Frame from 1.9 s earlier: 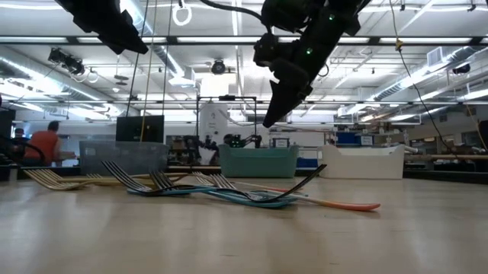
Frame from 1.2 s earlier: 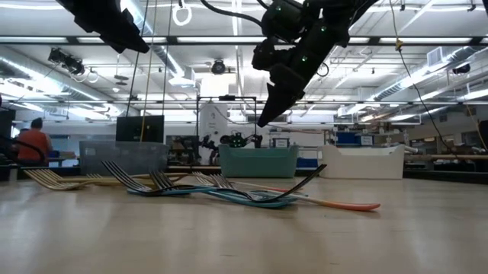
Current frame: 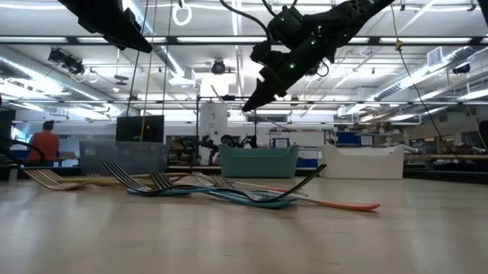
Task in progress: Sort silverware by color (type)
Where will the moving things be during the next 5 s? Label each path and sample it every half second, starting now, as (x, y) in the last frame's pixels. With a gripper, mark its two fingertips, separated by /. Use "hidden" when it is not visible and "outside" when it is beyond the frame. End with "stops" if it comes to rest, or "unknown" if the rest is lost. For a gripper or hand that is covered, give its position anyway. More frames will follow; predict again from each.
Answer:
white fork with pink handle: (249, 112) (247, 104) (248, 100) (249, 109) (249, 117) (247, 121) (250, 124) (254, 129) (257, 133) (261, 140) (261, 141)
robot's left gripper: (150, 50)/(149, 48) (152, 47)/(151, 46) (155, 43)/(153, 42) (155, 44)/(153, 42) (157, 40)/(156, 38) (157, 40)/(155, 38) (157, 40)/(155, 39) (156, 41)/(155, 39) (150, 46)/(149, 44) (137, 48)/(135, 45) (147, 37)/(145, 35)
robot's right gripper: (243, 109)/(243, 109) (241, 98)/(241, 98) (245, 95)/(245, 95) (243, 107)/(243, 107) (244, 113)/(245, 113) (243, 119)/(243, 119) (249, 124)/(249, 124) (249, 124)/(249, 124) (254, 132)/(254, 132) (260, 139)/(261, 139) (261, 140)/(262, 140)

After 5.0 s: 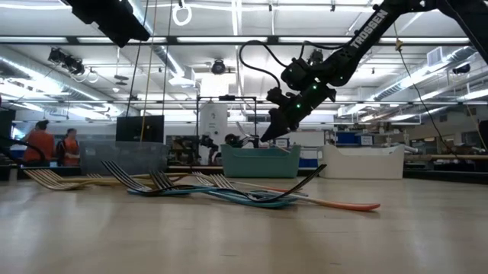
green plastic bin: (261, 161) (261, 161) (261, 161) (261, 161) (261, 161) (261, 161) (260, 161) (258, 161) (254, 161) (249, 161) (248, 161)
robot's right gripper: (261, 140)/(262, 140) (263, 158)/(264, 158) (263, 158)/(264, 158) (262, 156)/(263, 156) (264, 156)/(268, 156) (270, 159)/(272, 159) (270, 164)/(271, 163) (259, 158)/(260, 158) (253, 152)/(254, 152) (242, 138)/(243, 139) (244, 148)/(245, 148)

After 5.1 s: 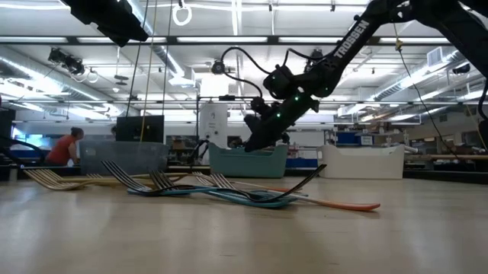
robot's left gripper: (146, 38)/(144, 36) (146, 38)/(144, 35) (146, 38)/(144, 35) (145, 40)/(143, 37) (138, 49)/(136, 47) (138, 49)/(136, 47) (136, 51)/(134, 49) (138, 68)/(135, 66) (141, 104)/(134, 100) (131, 141)/(122, 138) (137, 167)/(129, 165)
robot's right gripper: (245, 150)/(247, 150) (247, 154)/(250, 155) (238, 134)/(242, 135) (233, 131)/(237, 133) (228, 126)/(232, 129) (223, 118)/(227, 121) (220, 108)/(224, 111) (224, 108)/(227, 111) (224, 99)/(227, 102) (226, 102)/(228, 105) (228, 110)/(231, 113)

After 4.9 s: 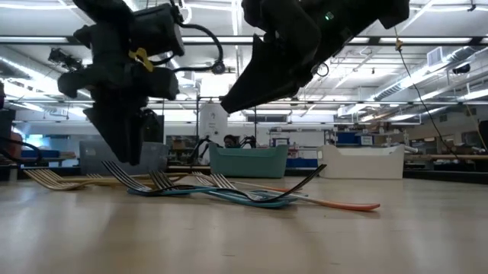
gold fork: (138, 178) (138, 178) (136, 178) (133, 177) (134, 168) (132, 162) (127, 161) (133, 143) (139, 124) stops
robot's left gripper: (135, 164)/(127, 161) (130, 179)/(122, 178) (128, 180)/(122, 179) (125, 179)/(125, 179) (125, 171)/(124, 171) (128, 162)/(127, 162) (120, 162)/(119, 162) (128, 134)/(127, 134) (135, 117)/(135, 117) (129, 116)/(128, 117) (135, 121)/(135, 122)
robot's right gripper: (225, 106)/(229, 109) (228, 110)/(231, 113) (225, 106)/(228, 109) (224, 106)/(228, 109) (224, 106)/(228, 109) (225, 106)/(228, 109) (229, 112)/(232, 115) (230, 115)/(234, 117) (231, 114)/(234, 116) (231, 113)/(235, 115) (235, 114)/(239, 116)

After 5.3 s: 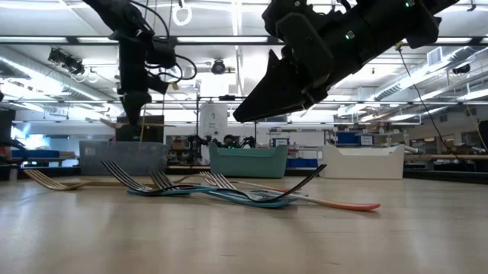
gold fork: (134, 125) (133, 128) (132, 138) hidden hidden hidden hidden hidden hidden hidden hidden
robot's left gripper: (133, 124)/(133, 124) (133, 127)/(133, 127) (124, 139)/(124, 139) (119, 145)/(119, 146) (121, 145)/(121, 146) (119, 151)/(119, 152) (112, 161)/(113, 162) (114, 161)/(114, 163) (122, 145)/(123, 148) (125, 126)/(127, 129) (145, 109)/(146, 111)

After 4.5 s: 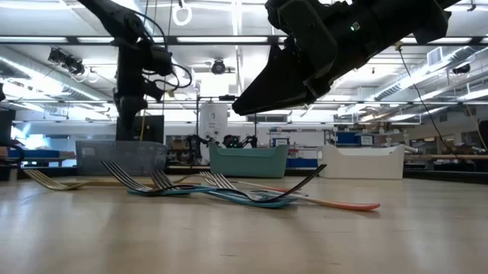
gold fork: (98, 183) (98, 183) (98, 183) (98, 183) (98, 183) (98, 183) (98, 183) (98, 178) (110, 163) (138, 137) (154, 110)
robot's left gripper: (125, 126)/(127, 129) (145, 109)/(146, 111) (157, 99)/(157, 99) (152, 109)/(150, 109) (125, 146)/(123, 146) (108, 174)/(107, 173) (102, 184)/(101, 184) (97, 188)/(97, 188) (110, 163)/(110, 163) (128, 137)/(128, 137) (141, 110)/(141, 110)
robot's right gripper: (235, 108)/(240, 111) (236, 108)/(240, 109) (238, 107)/(243, 109) (247, 106)/(253, 105) stops

